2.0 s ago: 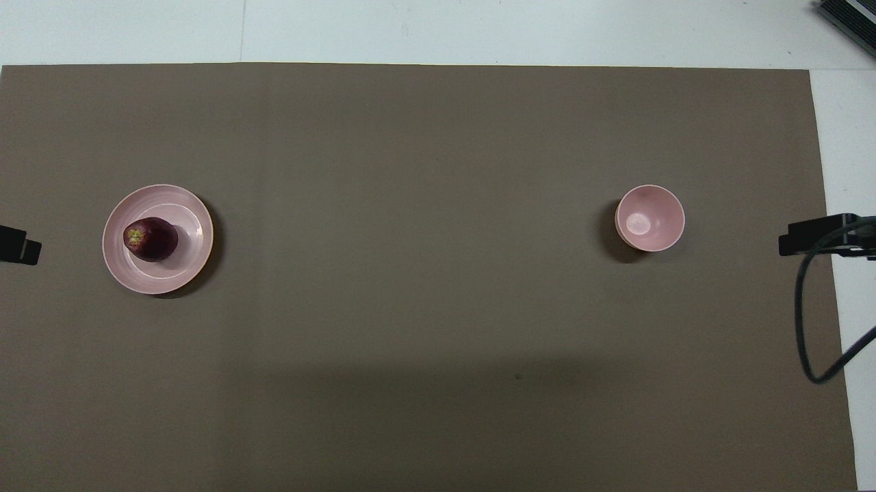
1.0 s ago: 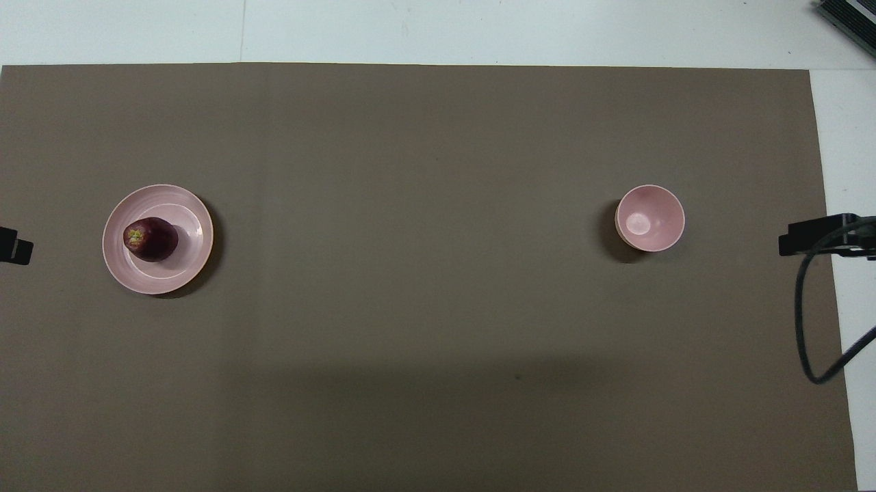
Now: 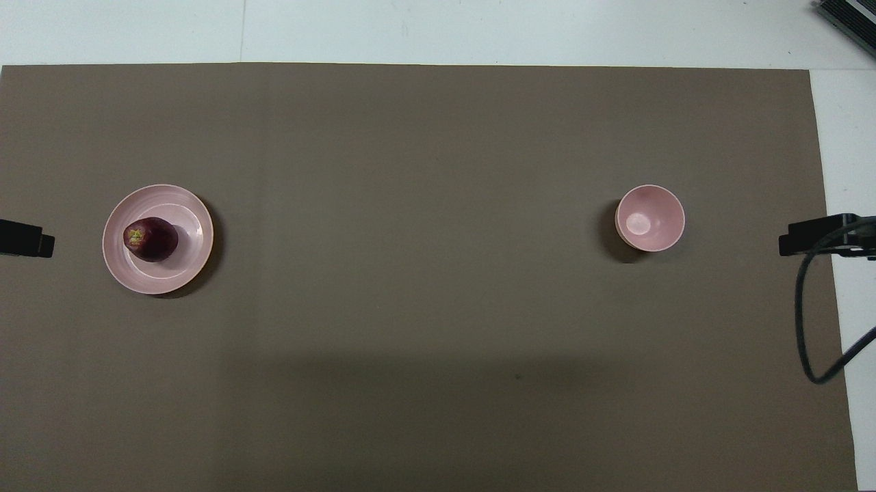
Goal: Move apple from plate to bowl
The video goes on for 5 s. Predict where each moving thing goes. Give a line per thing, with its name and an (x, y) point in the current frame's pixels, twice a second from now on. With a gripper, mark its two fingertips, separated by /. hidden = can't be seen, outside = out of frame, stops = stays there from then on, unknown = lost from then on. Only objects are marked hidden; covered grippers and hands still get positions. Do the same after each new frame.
dark red apple: (151, 239) (151, 239) (151, 239) (151, 239) (151, 239) (151, 239) (151, 238) (151, 234) (171, 226) (243, 206) (310, 199)
robot's left gripper: (57, 239)/outside (90, 232)/(20, 228) (112, 235)/(48, 232) (131, 231)/(73, 229) (163, 235)/(111, 234) (172, 233)/(122, 231) (167, 231)/(131, 230) (168, 228)/(131, 226) (193, 211)/(158, 213) (251, 191)/(224, 200) (312, 182)/(292, 197)

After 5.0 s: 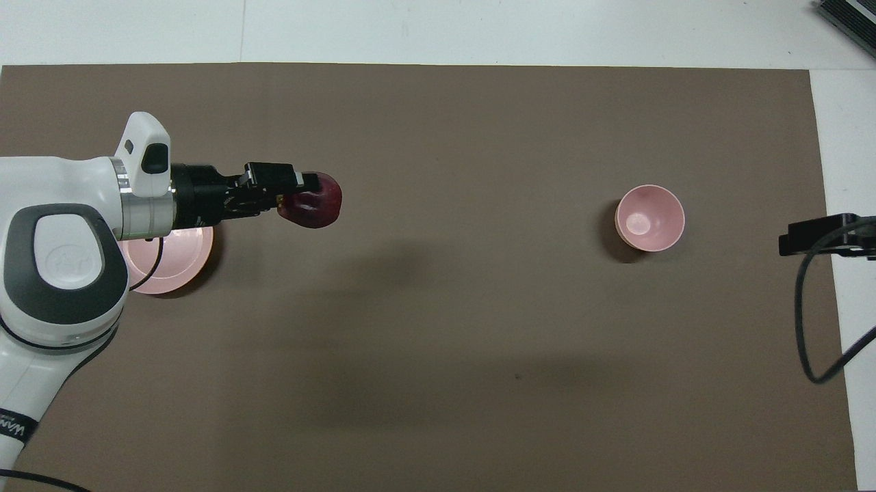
dark red apple: (309, 200) (332, 189) (346, 187) (347, 188) (348, 189) (349, 189) (351, 191) stops
robot's left gripper: (311, 182)/(290, 197) (342, 165)/(328, 186) (345, 164)/(332, 185) (346, 165)/(333, 186) (346, 165)/(333, 186) (346, 165)/(333, 186) (352, 168)/(338, 188) (353, 169)/(339, 189) (353, 169)/(338, 189) (352, 170)/(337, 190) (350, 168)/(332, 193)
robot's right gripper: (868, 250)/(786, 246) (848, 250)/(766, 255) (725, 284)/(670, 271) (588, 250)/(555, 192) (473, 232)/(457, 162) (405, 224)/(396, 151) (363, 226)/(353, 154) (345, 235)/(333, 163) (347, 233)/(336, 163) (344, 225)/(334, 166) (350, 224)/(338, 169)

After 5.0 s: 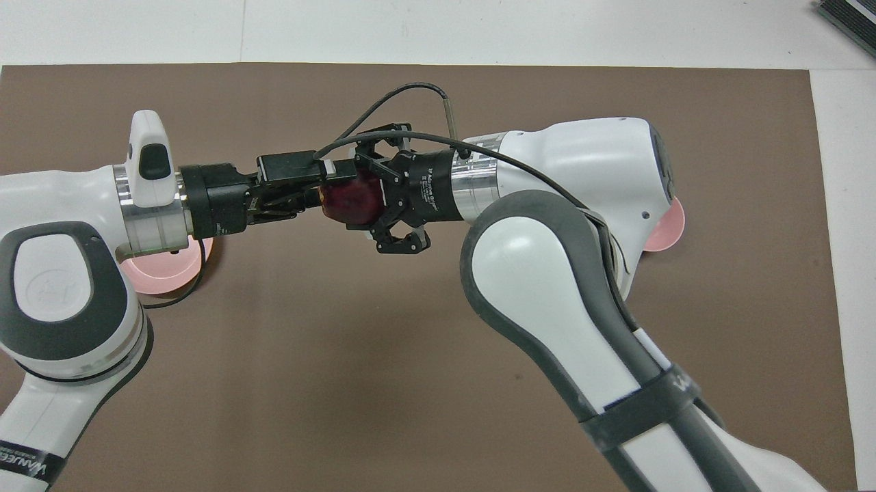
dark red apple: (356, 194) (376, 201) (408, 214) (521, 217) (626, 204) (687, 206) (675, 221) (659, 229) (656, 222) (652, 216) (650, 217)
robot's left gripper: (350, 168)/(332, 193) (345, 174)/(320, 197) (305, 196)/(265, 205) (249, 230)/(197, 222) (197, 225)/(137, 214) (157, 211)/(91, 199) (146, 206)/(80, 195) (135, 195)/(67, 185) (127, 193)/(57, 182) (95, 197)/(20, 187) (79, 211)/(0, 201)
robot's right gripper: (350, 224)/(338, 169) (366, 226)/(350, 173) (415, 237)/(388, 192) (529, 235)/(489, 211) (658, 212)/(611, 208) (707, 212)/(661, 212) (690, 225)/(647, 226) (673, 235)/(633, 234) (675, 221)/(635, 219) (667, 220)/(627, 217) (674, 215)/(624, 211)

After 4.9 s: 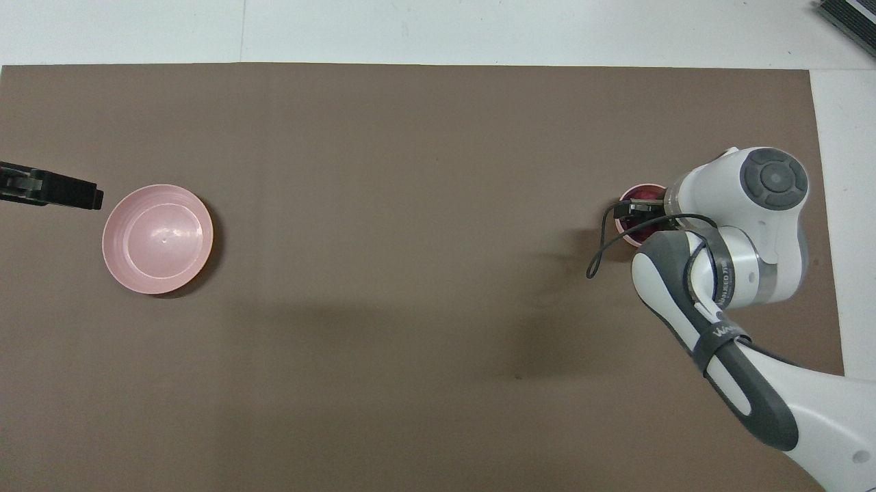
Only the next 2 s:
robot's left gripper: (83, 208)/(5, 197) (79, 216)/outside (78, 227)/outside stops
robot's right gripper: (673, 218)/(624, 213) (704, 202)/(647, 196) (784, 232)/(712, 230) (857, 278)/(773, 276) outside/(791, 302)

